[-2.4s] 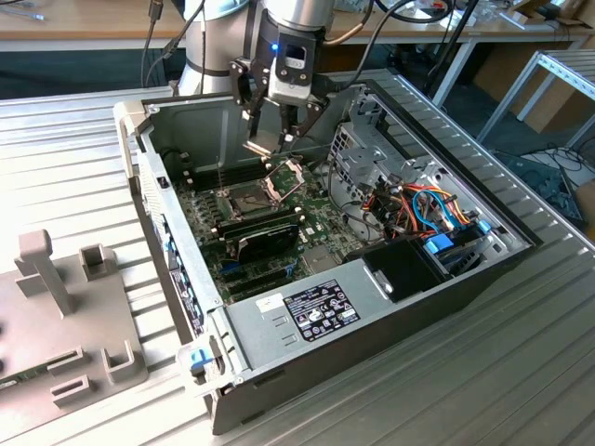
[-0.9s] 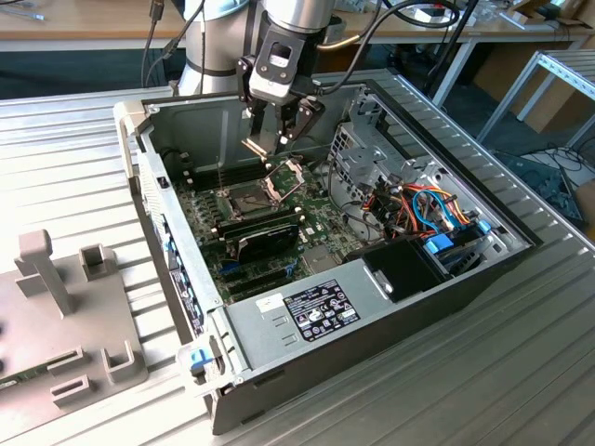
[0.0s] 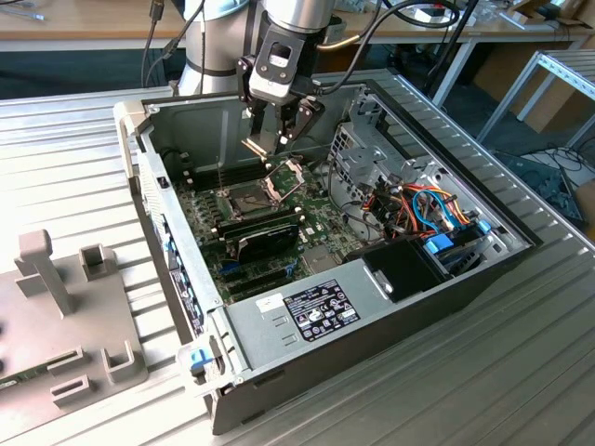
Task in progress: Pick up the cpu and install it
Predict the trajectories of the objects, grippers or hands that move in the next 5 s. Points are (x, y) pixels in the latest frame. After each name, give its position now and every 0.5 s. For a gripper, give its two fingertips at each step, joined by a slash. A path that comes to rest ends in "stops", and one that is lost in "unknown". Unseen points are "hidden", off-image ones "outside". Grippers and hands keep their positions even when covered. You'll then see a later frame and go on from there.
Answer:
silver CPU chip: (261, 144) (261, 144) (261, 144) (261, 144) (260, 144) (258, 148) (256, 151) (255, 153) (254, 156) (254, 158) (253, 163)
gripper: (278, 149)/(257, 132) (278, 149)/(257, 132) (277, 149)/(258, 131) (276, 150)/(259, 131) (275, 150)/(260, 131) (272, 153)/(260, 133) (270, 158)/(258, 138) (268, 162)/(256, 142) (269, 163)/(256, 144) (268, 164)/(255, 145) (268, 169)/(255, 149)

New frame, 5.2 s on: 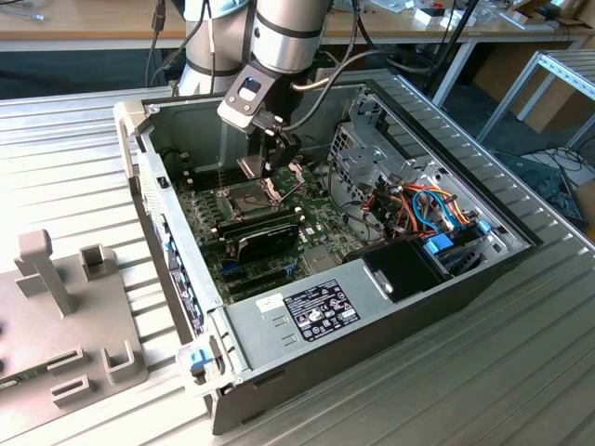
silver CPU chip: (253, 165) (252, 170) (252, 172) (252, 172) (251, 177) (250, 181) (250, 183) (249, 186) (248, 189) stops
gripper: (267, 170)/(255, 151) (266, 177)/(254, 158) (265, 179)/(254, 160) (265, 180)/(254, 160) (265, 182)/(253, 162) (264, 186)/(252, 166) (263, 189)/(251, 170) (263, 192)/(251, 173) (262, 195)/(250, 176) stops

